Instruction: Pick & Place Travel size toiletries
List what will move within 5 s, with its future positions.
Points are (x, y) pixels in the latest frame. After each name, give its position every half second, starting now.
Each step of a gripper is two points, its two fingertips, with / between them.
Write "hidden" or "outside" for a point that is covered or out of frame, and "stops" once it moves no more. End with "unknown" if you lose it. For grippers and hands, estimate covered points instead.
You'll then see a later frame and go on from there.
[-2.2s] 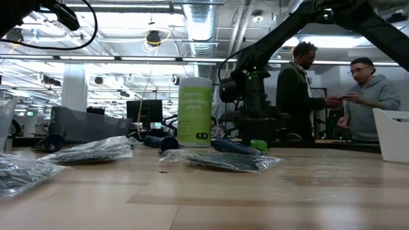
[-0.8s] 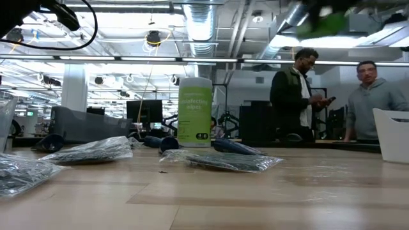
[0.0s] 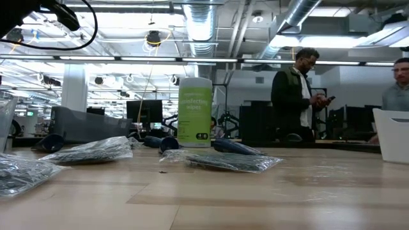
robot's right gripper: outside outside outside outside outside outside outside (323, 14)/(323, 14) (319, 67)/(319, 67) stops

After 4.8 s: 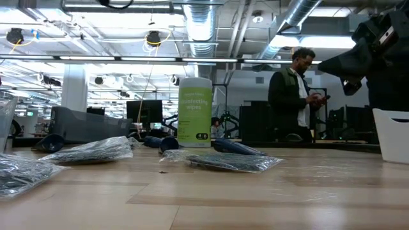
dark item in clear plastic bag: (222, 161) (222, 161) (222, 161) (222, 161) (222, 154) (221, 146) (210, 67) hidden hidden hidden hidden
robot's left gripper: outside (159, 41)/(137, 22) (206, 82)/(182, 73) (200, 147)/(165, 167) (198, 152)/(184, 164) (190, 158)/(189, 159) (198, 26)/(198, 26) outside outside outside outside

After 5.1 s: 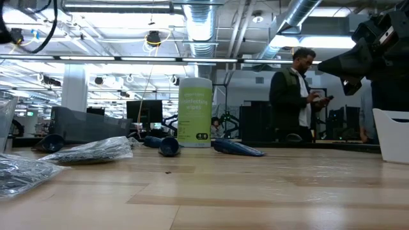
dark item in clear plastic bag: (22, 174) (22, 174) (22, 174) (27, 173) (36, 170) (32, 108) hidden hidden hidden hidden hidden
robot's left gripper: outside outside outside outside outside outside outside outside outside outside (40, 8)/outside

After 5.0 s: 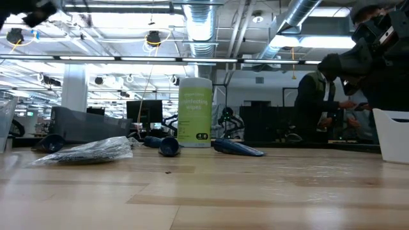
dark item in clear plastic bag: (89, 151) (88, 151) (87, 151) (86, 151) (89, 150) (91, 149) (94, 150) (91, 137) (67, 68) (48, 13) hidden
robot's left gripper: (40, 8)/outside (127, 91)/(118, 84) (139, 137)/(135, 136) (136, 142)/(134, 141) (124, 126)/(117, 123) (104, 151)/(100, 151) (101, 153)/(101, 153) (116, 136)/(116, 136) (127, 62)/(127, 62) outside outside

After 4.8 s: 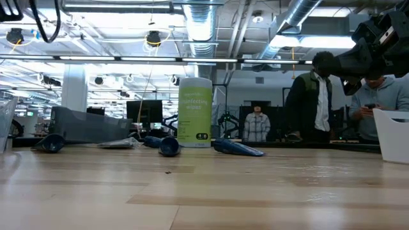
robot's left gripper: outside outside outside outside outside outside (149, 48)/(156, 44) (143, 101)/(158, 102) (133, 128)/(147, 134) (118, 142)/(131, 148) (121, 150)/(127, 152)

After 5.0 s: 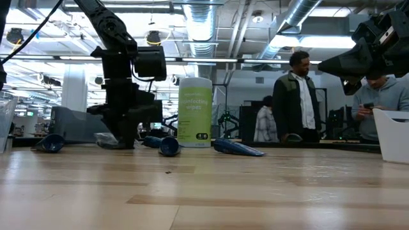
dark item in clear plastic bag: (118, 142) (117, 116) (117, 90) hidden hidden hidden hidden hidden hidden hidden hidden
robot's left gripper: (121, 149)/(127, 151) (132, 129)/(135, 129) (138, 92)/(138, 92) outside outside outside outside outside (103, 21)/outside (90, 106)/(73, 101) (69, 118)/(84, 119)

